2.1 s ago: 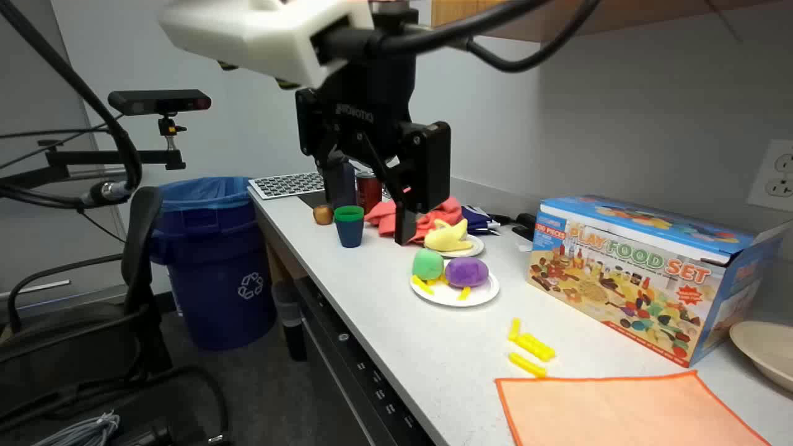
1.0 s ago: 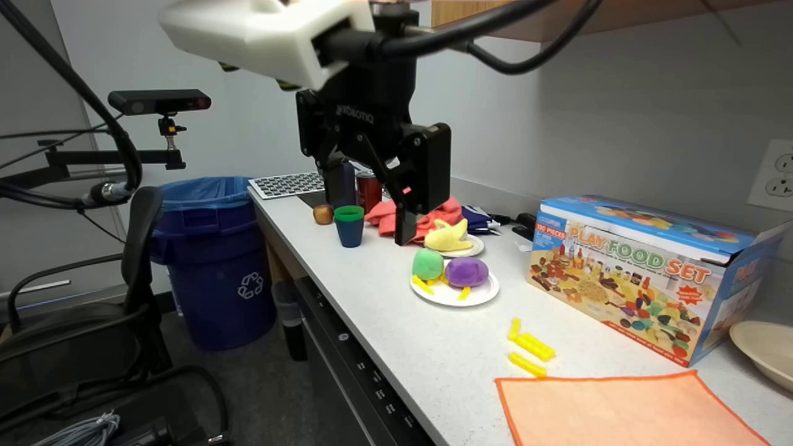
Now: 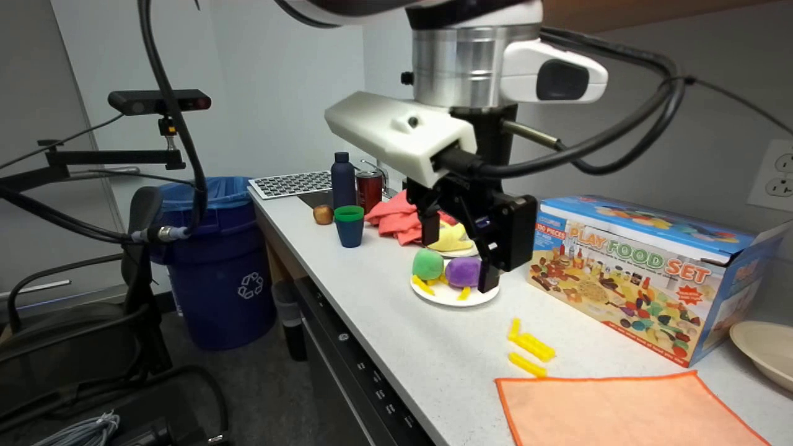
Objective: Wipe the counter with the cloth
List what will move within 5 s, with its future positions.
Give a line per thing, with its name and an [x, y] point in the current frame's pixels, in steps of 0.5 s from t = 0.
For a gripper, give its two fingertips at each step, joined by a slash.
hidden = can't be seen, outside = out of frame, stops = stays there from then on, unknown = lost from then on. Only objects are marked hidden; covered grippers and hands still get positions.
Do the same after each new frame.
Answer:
orange cloth: [638, 434] [638, 434] [638, 434] [638, 434] [638, 434] [638, 434] [638, 434] [638, 434] [636, 429] [632, 419] [628, 408]
yellow toy fry: [528, 364] [528, 364] [528, 364] [528, 364] [528, 364] [528, 364] [528, 364] [528, 364] [524, 362] [514, 357] [504, 351]
yellow toy fry: [530, 348] [530, 348] [530, 348] [530, 348] [530, 348] [530, 348] [530, 348] [530, 348] [527, 346] [519, 341] [511, 336]
gripper: [487, 287]/[433, 246] [514, 302]/[461, 257] [535, 321]/[483, 270] [597, 384]/[544, 317] [658, 441]/[593, 366] [665, 438]/[601, 368] outside/[603, 375] outside/[609, 388] outside/[607, 387] [658, 427]/[633, 401] [621, 387]/[619, 385]

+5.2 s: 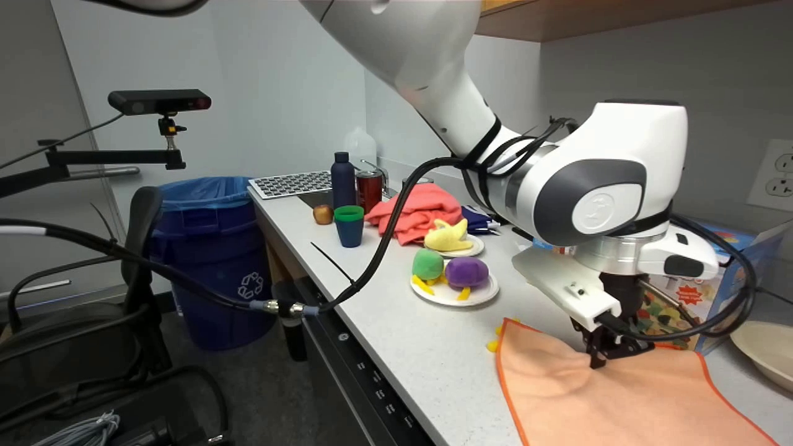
orange cloth: [626, 404] [586, 379] [547, 354] [514, 333] [569, 370] [624, 407] [617, 402] [601, 390] [616, 402] [602, 401] [546, 373]
yellow toy fry: [501, 349] [473, 334] [445, 318] [419, 304] stops
yellow toy fry: [508, 334] hidden hidden hidden hidden [509, 337] [500, 329] [487, 320] [483, 317] [478, 316] hidden
white plate with green and purple toy food: [455, 282] [448, 280] [442, 277] [436, 275] stops
gripper: [597, 367]/[596, 366] [545, 331]/[543, 330] [500, 309]/[499, 308] [487, 303]/[487, 302] [538, 332]/[537, 331] [607, 381]/[606, 379] [602, 374]/[600, 372] [560, 343]/[559, 341] [621, 334]/[619, 332] [594, 370]/[592, 368] [518, 327]/[517, 326]

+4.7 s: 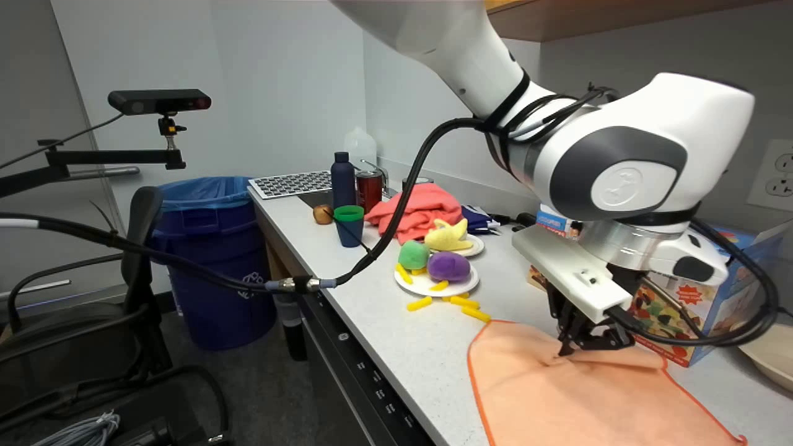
orange cloth: [589, 396] [526, 363] [484, 339] [469, 324] [496, 340] [527, 358] [545, 366] [564, 374] [574, 389] [608, 421] [641, 444]
yellow toy fry: [419, 304] [419, 304] hidden hidden hidden hidden hidden hidden hidden [493, 346] [491, 347]
gripper: [564, 356]/[563, 354] [502, 320]/[501, 319] [464, 302]/[463, 301] [445, 284]/[444, 283] [473, 293]/[472, 292] [570, 368]/[568, 367] [638, 403]/[636, 401] [588, 364]/[587, 362] [538, 339]/[537, 338] [602, 392]/[600, 391] outside

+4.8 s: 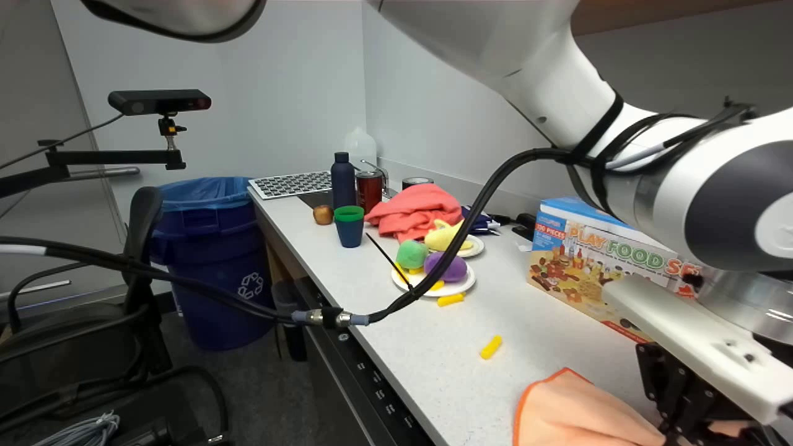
orange cloth: [644, 444] [635, 444] [551, 389] [479, 342] [519, 370] [602, 430] [591, 422] [554, 405] [500, 386] [515, 389] [531, 391]
yellow toy fry: [491, 347] [491, 347] [441, 325] [395, 306] stops
yellow toy fry: hidden hidden hidden hidden hidden [446, 330] [446, 330] [437, 327] [414, 320] [405, 318] [396, 316]
gripper: outside outside [527, 354]/[525, 353] [474, 317]/[473, 316] [516, 345]/[515, 344] [618, 420]/[616, 417] outside [542, 368]/[541, 366] [484, 353]/[483, 351] [469, 344]/[468, 343] [523, 355]/[521, 354]

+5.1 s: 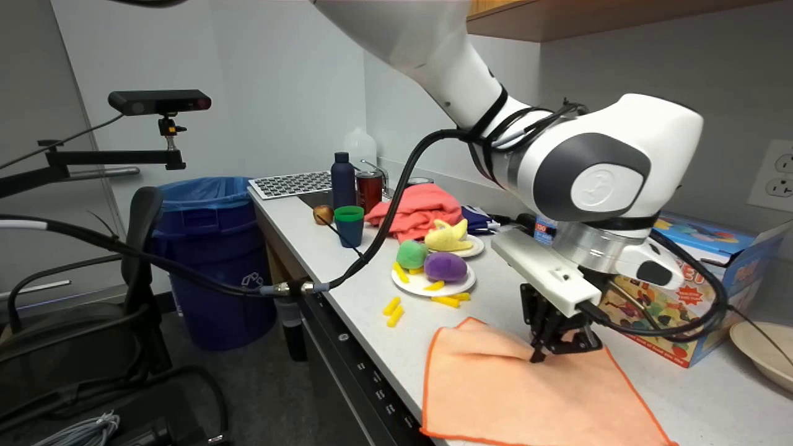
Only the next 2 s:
orange cloth: [533, 391] [563, 402] [594, 412] [622, 421] [622, 421]
gripper: [535, 361]/[533, 360] [628, 420]/[626, 417] [678, 434]/[647, 392] [687, 369]/[622, 312] [624, 292]/[560, 254]

